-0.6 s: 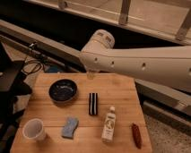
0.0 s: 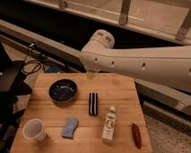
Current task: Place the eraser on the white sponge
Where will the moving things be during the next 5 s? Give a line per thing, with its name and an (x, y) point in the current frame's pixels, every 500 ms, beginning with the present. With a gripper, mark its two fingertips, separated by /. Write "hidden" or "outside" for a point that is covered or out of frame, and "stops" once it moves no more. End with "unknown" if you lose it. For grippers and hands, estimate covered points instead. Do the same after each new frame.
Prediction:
robot's right gripper: (90, 79)/(93, 60) (90, 79)/(93, 60) (90, 79)/(93, 60) (90, 79)/(93, 60) (89, 81)/(92, 62) (87, 83)/(92, 65) (86, 82)/(91, 65) (86, 85)/(94, 71) (89, 94)/(102, 82) (88, 96)/(100, 85) (88, 98)/(99, 87)

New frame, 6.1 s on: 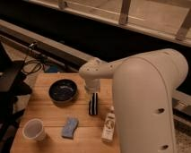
black striped eraser: (93, 104) (93, 104) (93, 105) (92, 105) (92, 105) (91, 105) (91, 105) (91, 106) (88, 108) (86, 110) (84, 113)
robot's right gripper: (87, 102)/(98, 91) (90, 97)/(103, 91) (91, 101)/(105, 97) (88, 104)/(101, 99) (88, 105)/(101, 100) (90, 105)/(99, 102) (92, 104)/(95, 103) (86, 103)/(89, 101) (81, 107)/(84, 105) (76, 111)/(79, 108) (74, 113)/(77, 110)

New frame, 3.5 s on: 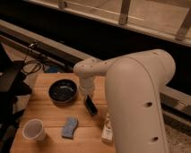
black striped eraser: (91, 106) (88, 108) (86, 110) (84, 113) (81, 115) (79, 117) (76, 120) (74, 122) (72, 124) stops
robot's right gripper: (86, 103)/(89, 101) (81, 107)/(84, 105) (76, 111)/(79, 108) (74, 113)/(77, 110) (72, 115)/(75, 112) (70, 117)/(73, 115) (68, 119)/(71, 116) (67, 121)/(70, 118) (67, 123)/(70, 120) (64, 123)/(67, 120) (63, 124)/(69, 119)

